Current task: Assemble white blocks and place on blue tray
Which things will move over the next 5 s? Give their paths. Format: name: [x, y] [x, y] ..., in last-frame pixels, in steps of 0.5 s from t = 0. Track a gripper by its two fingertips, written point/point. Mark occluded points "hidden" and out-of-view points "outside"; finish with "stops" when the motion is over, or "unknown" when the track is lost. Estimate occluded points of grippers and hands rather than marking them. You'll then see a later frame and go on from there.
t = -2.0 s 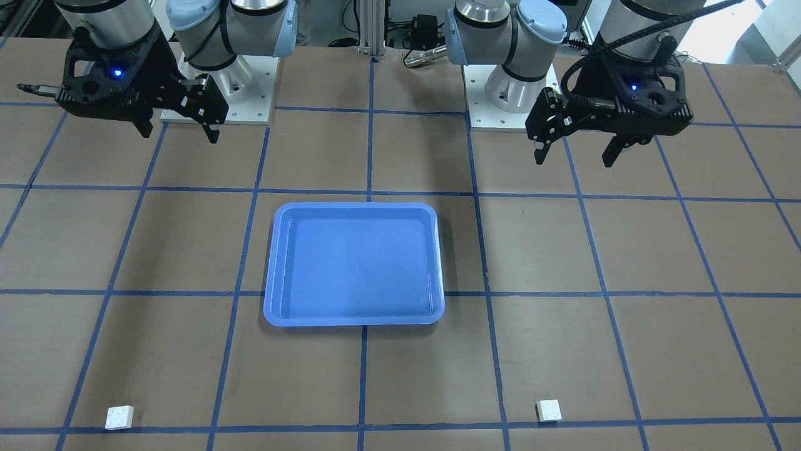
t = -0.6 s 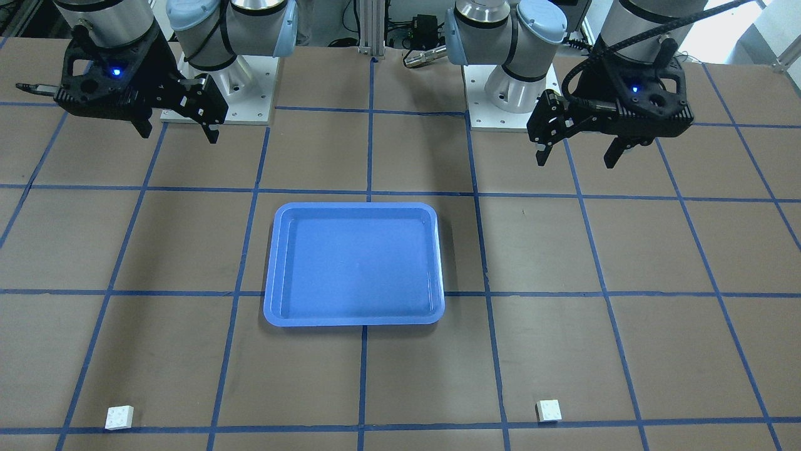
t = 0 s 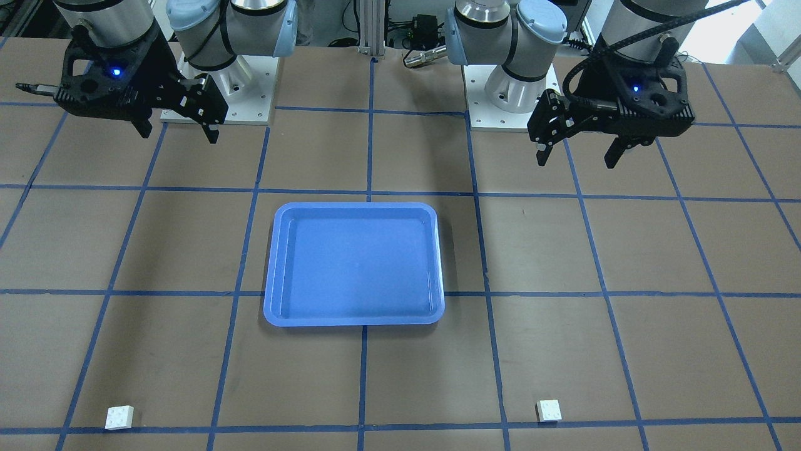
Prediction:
robot's left gripper: [603, 168]/[541, 166] [598, 214]/[537, 210] [605, 283]/[542, 274] [619, 342]/[561, 313] [610, 390]/[570, 342] [581, 420]/[562, 365] [567, 435]/[560, 380] [561, 437]/[555, 383] [556, 434]/[550, 382] [553, 430]/[548, 379] [551, 426]/[547, 385]
robot's right gripper: [213, 140]/[152, 135] [213, 140]/[152, 135] [213, 141]/[152, 135] [208, 150]/[144, 154] [174, 191]/[114, 210] [136, 249]/[80, 284] [98, 313]/[49, 363] [96, 344]/[58, 399] [97, 373]/[65, 430] [102, 388]/[72, 444] [111, 395]/[82, 449]

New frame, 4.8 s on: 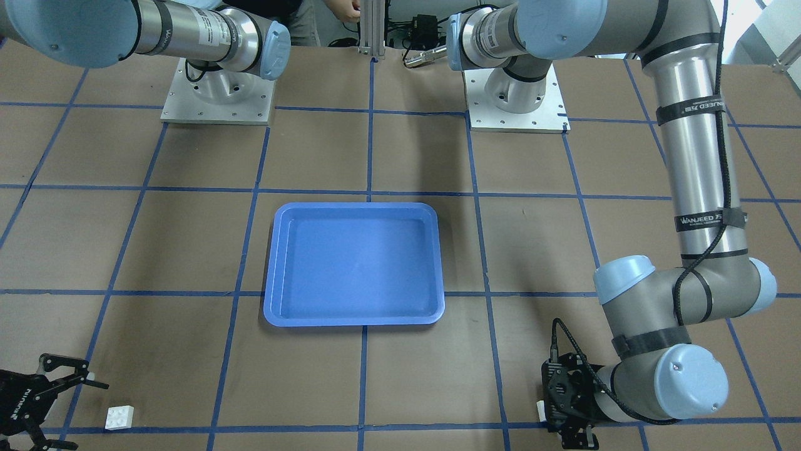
small white block: [120, 417] [120, 417] [120, 417] [120, 417] [123, 413] [128, 404] [133, 395] [163, 365] [208, 323] [245, 299] [280, 278]
small white block: [548, 411] [550, 410] [546, 401] [532, 366] [499, 323] [458, 296] [417, 269] [393, 258] [378, 256] [375, 253] [373, 250]
robot's left gripper: [551, 428]/[547, 382] [549, 419]/[547, 397] [547, 414]/[545, 394] [524, 355]/[522, 335] [484, 289]/[483, 270] [438, 260]/[440, 242] [406, 268]/[407, 251] [387, 268]/[387, 253] [376, 264]/[377, 249] [373, 260]/[373, 245] [372, 257]/[372, 242]
robot's right gripper: [107, 390]/[78, 445] [113, 397]/outside [118, 398]/outside [121, 401]/outside [120, 413]/[106, 443] [112, 417]/[102, 439] [125, 390]/[115, 413] [167, 346]/[159, 367] [216, 303]/[210, 323] [258, 278]/[254, 297] [292, 261]/[290, 279]

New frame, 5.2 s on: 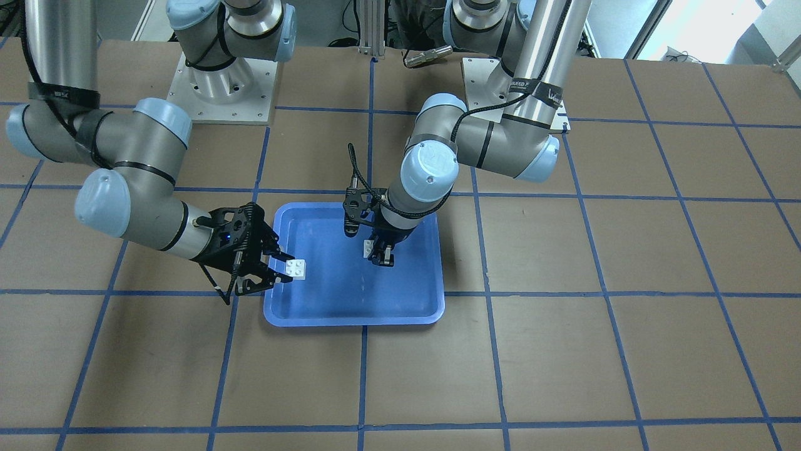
small white block: [295, 269] [310, 265] [324, 260] [334, 255] [337, 251] [340, 247] [343, 245] [344, 244] [346, 243] stops
robot's left gripper: [372, 256]/[372, 241] [371, 258]/[372, 239] [371, 261]/[372, 234] [374, 262]/[375, 235] [391, 263]/[390, 240] [391, 243]/[391, 243] [386, 244]/[386, 244] stops
robot's right gripper: [303, 260]/[300, 276] [322, 256]/[319, 272] [329, 251]/[327, 267] [331, 247]/[329, 263] [333, 243]/[332, 258] [337, 239]/[335, 255] [342, 238]/[340, 253] [343, 237]/[341, 252] [343, 235]/[341, 250] [350, 237]/[348, 252] [352, 238]/[350, 252]

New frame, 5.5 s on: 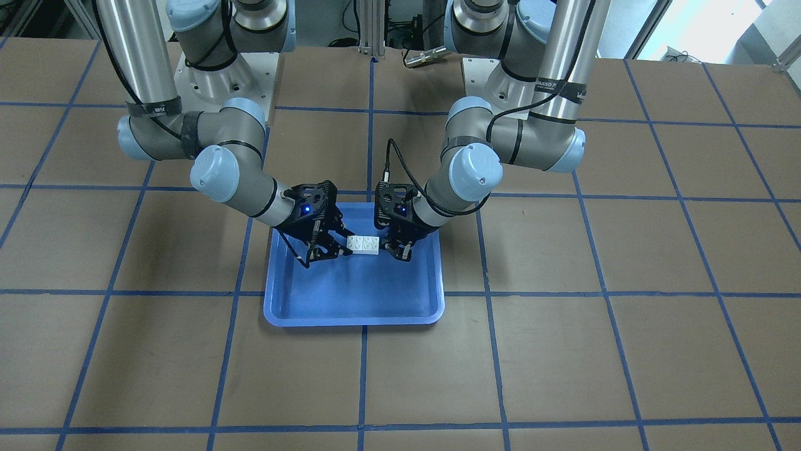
robot's left gripper: [382, 246]/[382, 246] [382, 246]/[382, 246] [382, 246]/[382, 246] [382, 250]/[382, 249] [393, 259]/[393, 257] [407, 254]/[403, 232] [457, 207]/[435, 165] [529, 157]/[481, 119] [580, 138]/[517, 125] [611, 159]/[545, 154] [618, 159]/[552, 156]
robot's right gripper: [352, 237]/[350, 252] [351, 231]/[349, 252] [353, 228]/[347, 255] [353, 221]/[341, 259] [345, 217]/[322, 255] [320, 222]/[278, 248] [273, 215]/[217, 223] [230, 174]/[171, 169] [218, 139]/[159, 129] stops

